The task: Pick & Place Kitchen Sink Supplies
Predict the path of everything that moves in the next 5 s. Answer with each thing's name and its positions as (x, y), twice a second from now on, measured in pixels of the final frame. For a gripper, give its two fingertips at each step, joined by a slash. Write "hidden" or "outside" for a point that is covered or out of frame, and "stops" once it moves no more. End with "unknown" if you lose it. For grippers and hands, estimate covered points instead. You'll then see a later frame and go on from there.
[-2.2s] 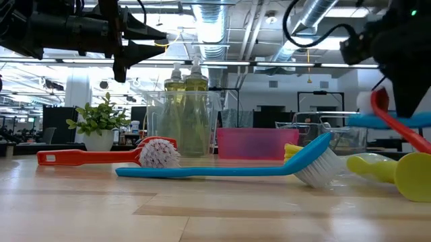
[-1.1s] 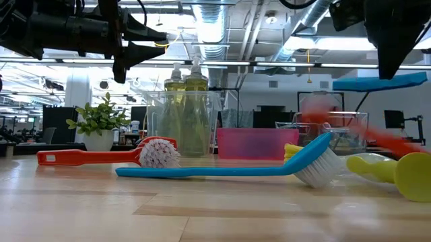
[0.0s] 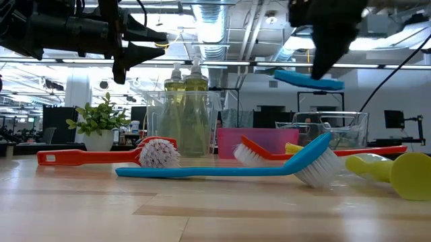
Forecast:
blue sponge: (308, 80) (266, 78) (255, 103) (252, 143) stops
robot's right gripper: (306, 84)/(306, 84) (263, 79)/(263, 79) (253, 105)/(253, 105) (251, 114)/(253, 113) (250, 94)/(252, 95) (263, 91)/(261, 94) (272, 105)/(270, 109) (286, 158)/(282, 157) (283, 163)/(280, 161) (284, 163)/(283, 162) (290, 164)/(286, 163)

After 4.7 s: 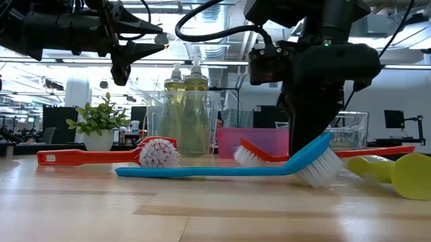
slim red dish brush: (321, 152) (319, 151) (319, 151) (306, 112) (294, 72) (292, 51) (306, 59) (320, 67) (318, 91) (318, 112) (321, 126)
robot's left gripper: (164, 46)/(163, 32) (164, 46)/(163, 32) (164, 46)/(163, 32) (164, 46)/(163, 32) (164, 46)/(163, 31) (159, 66)/(156, 56) (156, 79)/(154, 71) stops
robot's right gripper: (286, 163)/(285, 163) (291, 164)/(285, 163) (299, 181)/(294, 177) (292, 171)/(291, 171) (262, 93)/(262, 96) (272, 40)/(273, 42) (301, 48)/(303, 49) (305, 75)/(307, 74) (304, 103)/(306, 102) (308, 120)/(310, 119) (308, 122)/(312, 119)

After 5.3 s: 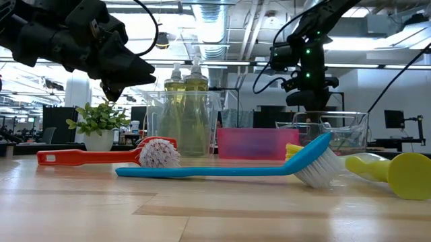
red round-headed scrub brush: (111, 155) (111, 155) (111, 155) (111, 155) (111, 155) (112, 155) (114, 137) (135, 80) (157, 24) (134, 5) hidden
robot's left gripper: (156, 79)/(154, 71) (150, 77)/(147, 67) (130, 80)/(119, 68) (109, 116)/(88, 107) (95, 164)/(72, 164) (88, 165)/(80, 165) (89, 152)/(86, 151) (124, 92)/(123, 91) (150, 32)/(150, 31) outside outside
robot's right gripper: (309, 122)/(314, 119) (292, 90)/(297, 88) (282, 56)/(286, 57) (276, 64)/(280, 65) (273, 68)/(276, 69) (273, 67)/(276, 68) (268, 64)/(272, 66) (254, 48)/(258, 51) (230, 2)/(234, 8) outside outside

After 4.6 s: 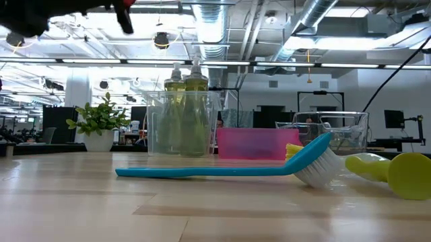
red round-headed scrub brush: (129, 1) hidden hidden hidden hidden hidden hidden hidden (211, 10) (267, 33) (306, 62)
robot's left gripper: outside outside outside outside outside outside outside outside outside (195, 4)/outside (195, 8)/outside
robot's right gripper: outside outside outside outside outside outside outside outside outside (273, 2)/(273, 3) (300, 57)/(301, 57)

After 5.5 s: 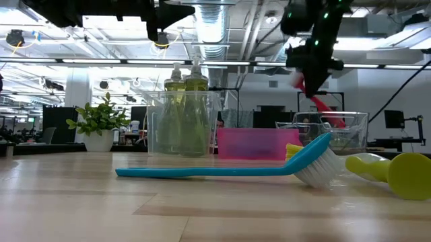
red round-headed scrub brush: (318, 101) (323, 117) (328, 132) (333, 148) stops
robot's left gripper: (195, 8)/outside (196, 18)/(198, 2) (196, 18)/(198, 3) (195, 31)/(198, 17) (194, 38)/(190, 26) (199, 85)/(188, 79) (191, 105)/(171, 100) (204, 130)/(182, 128) (258, 152)/(251, 151) (255, 193)/(252, 199) (256, 190)/(256, 190)
robot's right gripper: (304, 97)/(304, 97) (307, 119)/(308, 118) (307, 119)/(308, 119) (294, 84)/(295, 84) (294, 44)/(294, 45) (286, 46)/(287, 46) (279, 63)/(280, 63) (288, 63)/(289, 63) (303, 61)/(303, 61) (316, 53)/(316, 54) (327, 47)/(327, 47)

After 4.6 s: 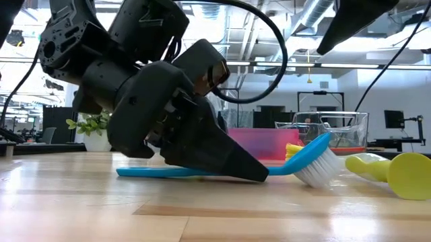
blue dish brush: (234, 167) (232, 164) (234, 115) (224, 38) (210, 16) (195, 9) (181, 2) (207, 153) stops
robot's left gripper: (255, 192)/(252, 197) (258, 187)/(258, 187) (273, 124)/(274, 120) (260, 34)/(262, 28) outside outside outside outside (219, 19)/(220, 18) (224, 109)/(231, 105) (215, 153)/(224, 152)
robot's right gripper: (318, 52)/(318, 53) (331, 45)/(330, 45) (355, 31)/(354, 32) (358, 25)/(357, 27) (332, 5)/(332, 6) outside outside outside outside outside outside

